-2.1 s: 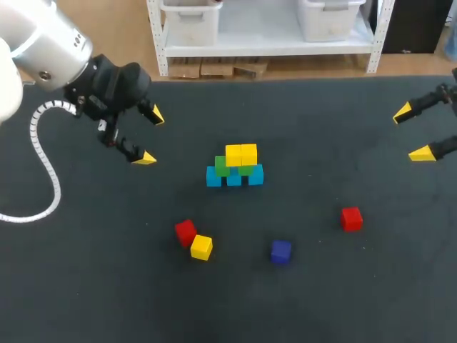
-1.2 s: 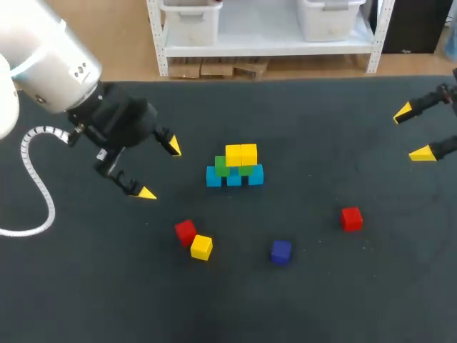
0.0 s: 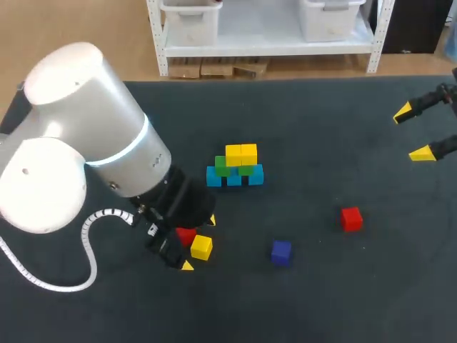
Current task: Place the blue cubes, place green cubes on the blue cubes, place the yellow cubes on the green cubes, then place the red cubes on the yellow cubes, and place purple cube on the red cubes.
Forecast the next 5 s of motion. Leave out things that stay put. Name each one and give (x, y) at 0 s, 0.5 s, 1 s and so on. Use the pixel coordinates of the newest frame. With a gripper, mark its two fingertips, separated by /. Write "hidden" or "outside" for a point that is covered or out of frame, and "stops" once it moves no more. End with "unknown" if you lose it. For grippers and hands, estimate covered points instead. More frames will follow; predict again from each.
yellow cube: (201, 247) (201, 247) (201, 247) (204, 244) (202, 207) (197, 174) (197, 160) (200, 156) (204, 154) (208, 153) (212, 153)
robot's left gripper: (211, 225)/(190, 265) (210, 225)/(190, 265) (204, 234)/(195, 253) (205, 236)/(199, 249) (207, 201)/(201, 214) (195, 157)/(192, 171) (193, 148)/(192, 161) (201, 147)/(200, 158) (204, 144)/(203, 156) (207, 144)/(206, 156) (211, 145)/(209, 156)

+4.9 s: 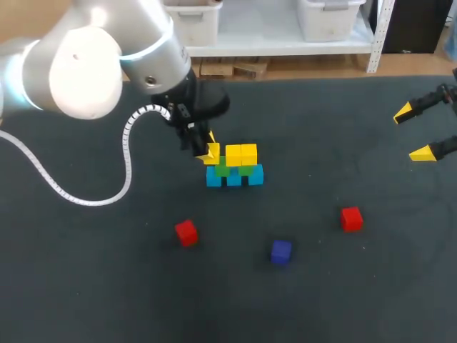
robot's left gripper: (210, 145)/(209, 156) (212, 144)/(211, 155) (214, 143)/(213, 154) (216, 144)/(215, 155) (216, 145)/(214, 156) (217, 146)/(215, 157) (217, 145)/(215, 158) (217, 137)/(213, 168) (209, 135)/(205, 167) (185, 130)/(177, 165) (165, 152)/(136, 188)

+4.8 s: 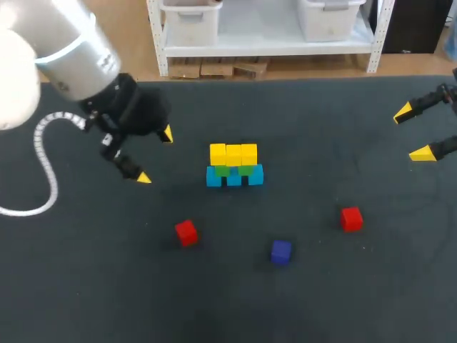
red cube: (186, 233) (186, 233) (186, 233) (186, 233) (186, 233) (187, 230) (190, 221) (193, 192) (203, 145) (216, 129) (228, 132)
robot's left gripper: (169, 141)/(149, 178) (175, 174)/(137, 204) (202, 197)/(160, 220) (206, 213)/(164, 235) (200, 224)/(168, 242) (196, 228)/(176, 239) (195, 228)/(181, 236) (198, 189)/(187, 199) (202, 131)/(196, 142) (218, 122)/(214, 133) (231, 120)/(229, 131)

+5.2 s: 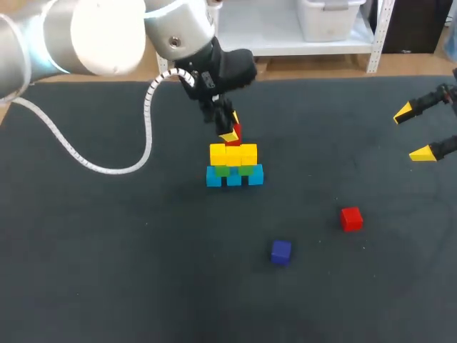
red cube: (233, 134) (228, 140) (228, 143) stops
robot's left gripper: (234, 126)/(233, 137) (228, 132)/(228, 142) (227, 135)/(228, 145) (226, 136)/(227, 147) (225, 136)/(226, 146) (226, 136)/(226, 146) (226, 136)/(226, 147) (226, 135)/(226, 148) (226, 136)/(226, 147) (226, 135)/(226, 147) (225, 126)/(226, 155)

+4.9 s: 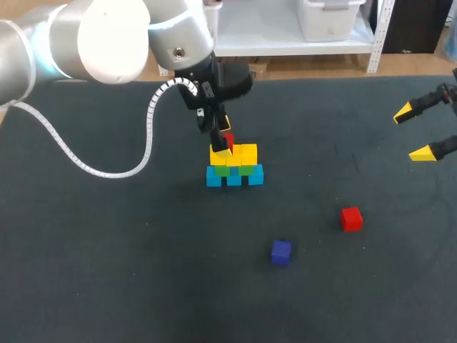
red cube: (351, 219) (351, 219) (351, 219) (351, 219) (351, 219) (351, 219) (351, 219) (351, 219) (351, 219) (350, 217) (329, 192)
robot's left gripper: (225, 129)/(226, 154) (224, 112)/(217, 145) (184, 111)/(176, 146) (160, 119)/(151, 158) stops
robot's right gripper: (410, 156)/(396, 121) (410, 156)/(396, 121) (410, 156)/(396, 121) (410, 156)/(396, 121) (410, 156)/(396, 121) (397, 178)/(378, 142) (380, 221)/(365, 182) (369, 232)/(355, 194) (358, 227)/(350, 201) (355, 220)/(351, 207) (355, 181)/(352, 168)

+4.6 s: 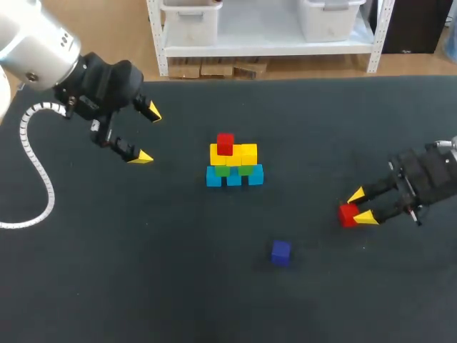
red cube: (349, 215) (324, 186) (299, 157) (275, 135) (255, 137) (246, 140) (242, 141) stops
robot's right gripper: (355, 218)/(351, 206) (352, 172)/(350, 158) (320, 143)/(318, 130) (277, 137)/(276, 125) (257, 139)/(257, 128) (251, 142)/(250, 130) (246, 144)/(245, 133) stops

